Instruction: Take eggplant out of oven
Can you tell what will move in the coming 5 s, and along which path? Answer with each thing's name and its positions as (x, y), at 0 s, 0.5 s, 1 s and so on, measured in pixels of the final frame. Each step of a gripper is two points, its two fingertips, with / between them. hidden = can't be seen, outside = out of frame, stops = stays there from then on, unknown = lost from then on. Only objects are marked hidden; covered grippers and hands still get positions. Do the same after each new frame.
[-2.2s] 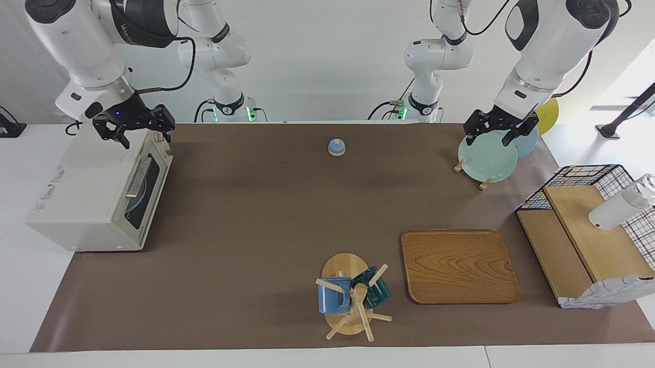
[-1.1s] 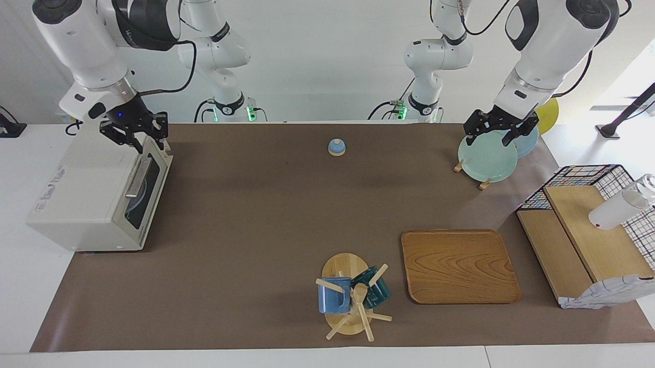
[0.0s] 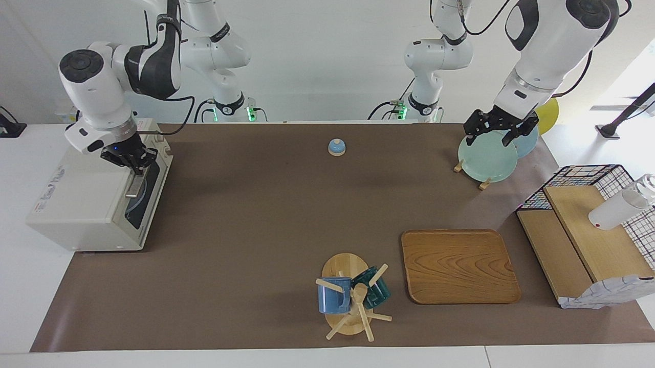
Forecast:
oven door with glass window: (145, 194) (145, 194) (146, 194) (156, 195) (171, 201) (176, 205) stops
dark purple eggplant: hidden hidden hidden hidden (135, 194) (141, 195) (144, 196) stops
robot's right gripper: (138, 172)/(139, 172) (139, 174)/(139, 174) (143, 176)/(143, 176) (173, 183)/(173, 183) (198, 199)/(198, 199) (206, 208)/(206, 208) (210, 211)/(210, 211) (215, 203)/(216, 203) (171, 194)/(188, 194) (170, 195)/(183, 196) (180, 190)/(181, 190)

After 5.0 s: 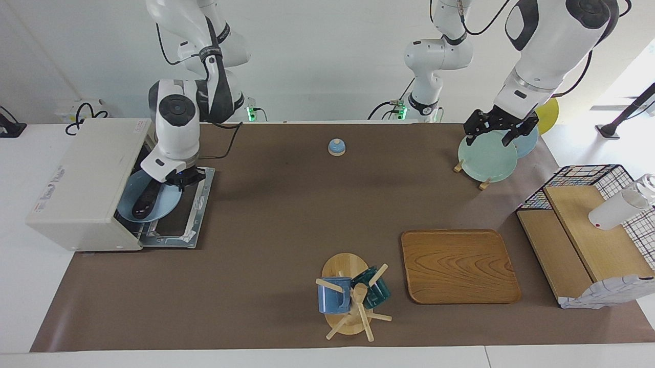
oven door with glass window: (178, 206) (178, 206) (178, 206) (178, 206) (178, 206) (178, 206) (178, 206) (178, 206) (178, 206) (175, 204) (161, 198)
light blue plate: (149, 195) (229, 186) (304, 189) (328, 201) stops
dark purple eggplant: (149, 196) (231, 188) (304, 189) (320, 198) (322, 198) (326, 199) stops
robot's left gripper: (471, 143)/(504, 143) (471, 143)/(504, 143) (471, 143)/(504, 143) (471, 143)/(504, 143) (471, 143)/(504, 143) (471, 145)/(505, 145) (430, 160)/(462, 163) (351, 188)/(380, 191) (320, 198)/(347, 201) (313, 198)/(339, 201) (314, 199)/(338, 202)
robot's right gripper: (181, 189)/(182, 189) (258, 180)/(259, 180) (338, 188)/(339, 188) (354, 197)/(355, 197) (351, 201)/(362, 201) (303, 199)/(306, 199) (253, 206)/(253, 207) (220, 211)/(220, 211) (211, 212)/(211, 212) (206, 209)/(206, 209) (174, 188)/(174, 188)

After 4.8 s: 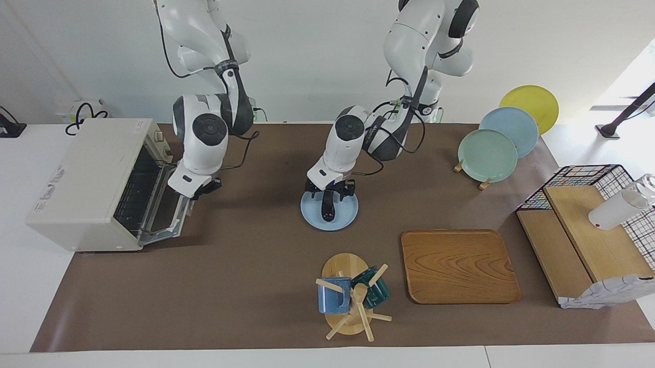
oven door with glass window: (169, 200) (148, 195) stops
dark purple eggplant: (329, 199) (329, 201) (385, 212) (453, 252) (474, 272) stops
robot's left gripper: (313, 199)/(339, 201) (322, 202)/(331, 203) (368, 208)/(379, 208) (462, 245)/(472, 244) (465, 271)/(474, 270) (462, 270)/(472, 269) (454, 267)/(482, 265) (467, 241)/(498, 239) (485, 175)/(519, 173) (477, 144)/(510, 140) (474, 151)/(506, 148)
robot's right gripper: (194, 198)/(195, 198) (147, 177)/(147, 177) (148, 152)/(167, 150) (147, 152)/(184, 147) stops

